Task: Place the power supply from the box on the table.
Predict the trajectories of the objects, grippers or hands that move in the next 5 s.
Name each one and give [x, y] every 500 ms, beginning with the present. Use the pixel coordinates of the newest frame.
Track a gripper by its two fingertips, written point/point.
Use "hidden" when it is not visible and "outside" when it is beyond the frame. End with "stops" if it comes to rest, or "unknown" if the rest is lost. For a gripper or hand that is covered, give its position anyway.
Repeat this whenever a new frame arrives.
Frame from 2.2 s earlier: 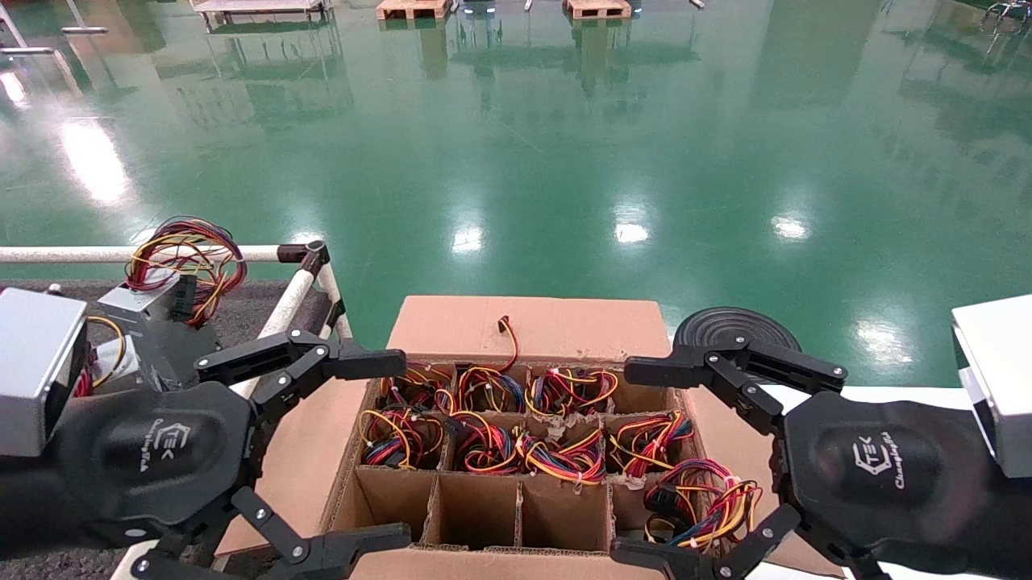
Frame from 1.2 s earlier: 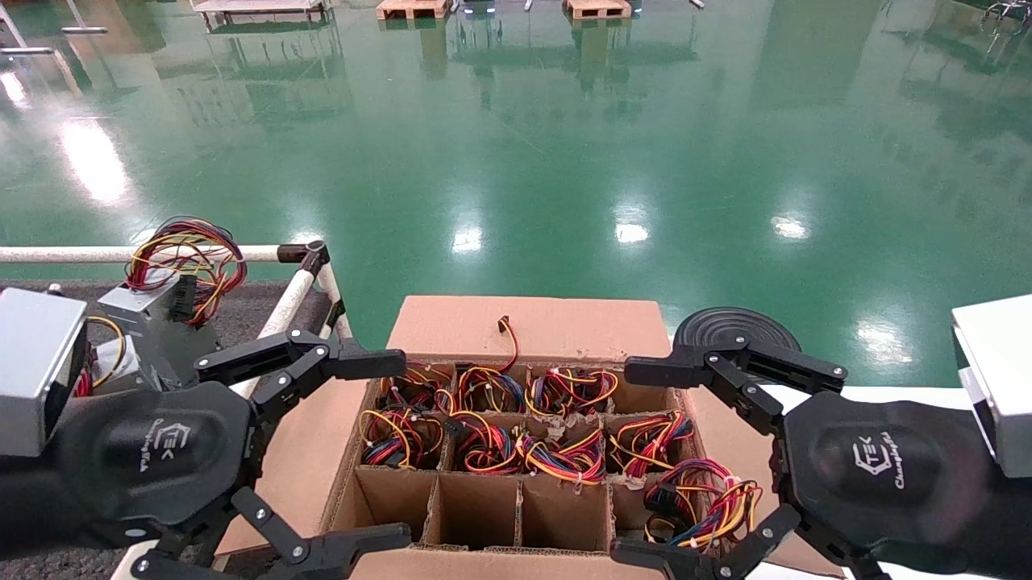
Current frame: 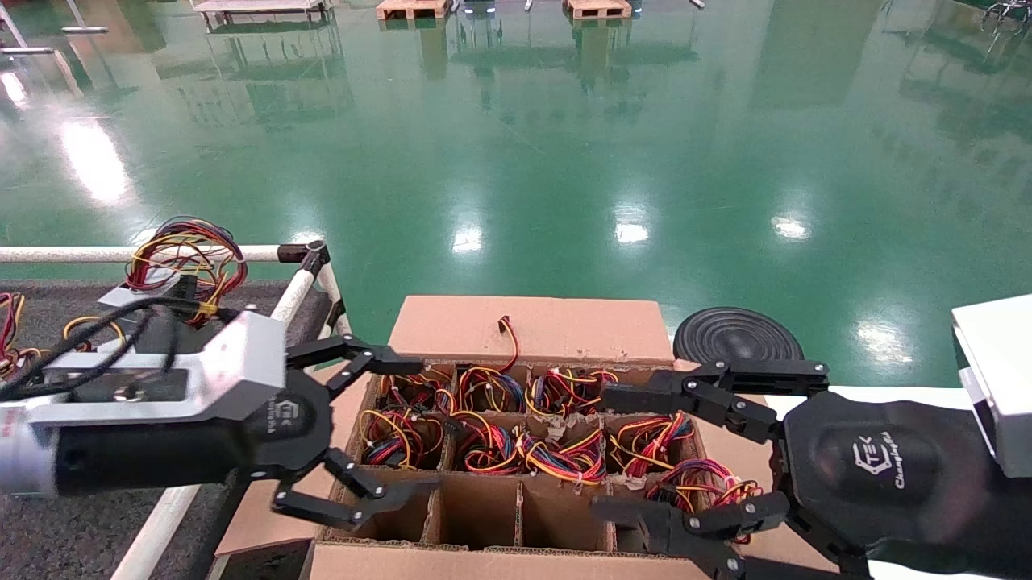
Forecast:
robot's left gripper: [432, 484]/[421, 388] [459, 492]/[448, 402] [477, 496]/[465, 411] [490, 493]/[480, 408] [514, 486]/[505, 403] [524, 500]/[518, 419] [531, 501]/[527, 420] [541, 494]/[537, 413] [546, 497]/[542, 416] [547, 497]/[543, 417] [552, 490]/[548, 420]
robot's right gripper: [731, 561]/[730, 430] [714, 521]/[715, 456] [709, 495]/[709, 477] stops

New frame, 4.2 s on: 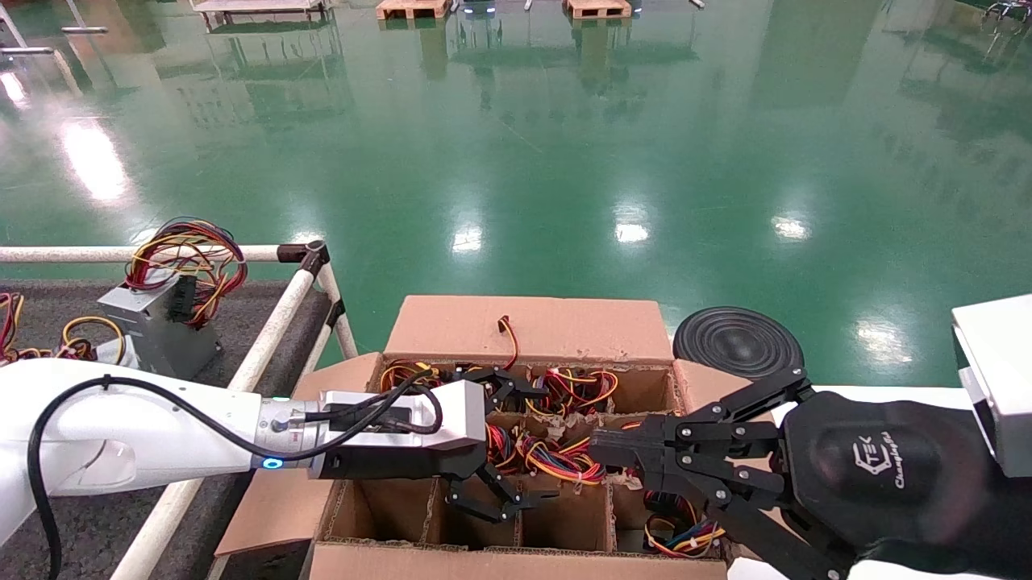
grey power supply with coloured cables: [563, 458] [563, 456] [563, 455] [563, 451] [563, 449] [561, 429] [558, 396] [518, 327] [421, 204] [271, 149] [101, 102]
robot's left gripper: [546, 498]/[543, 417] [549, 495]/[545, 418] [554, 483]/[551, 425] [557, 465]/[555, 438] [556, 454]/[556, 446] [553, 424]/[553, 419] [554, 332]/[553, 326] [527, 178]/[526, 172] [437, 46]/[435, 40] outside outside
robot's right gripper: [709, 490]/[709, 482] [709, 490]/[709, 482] [709, 490]/[709, 482] [709, 490]/[709, 482] [709, 490]/[709, 482] [709, 495]/[709, 477] [714, 520]/[714, 456] [729, 558]/[728, 432] outside/[740, 420] stops

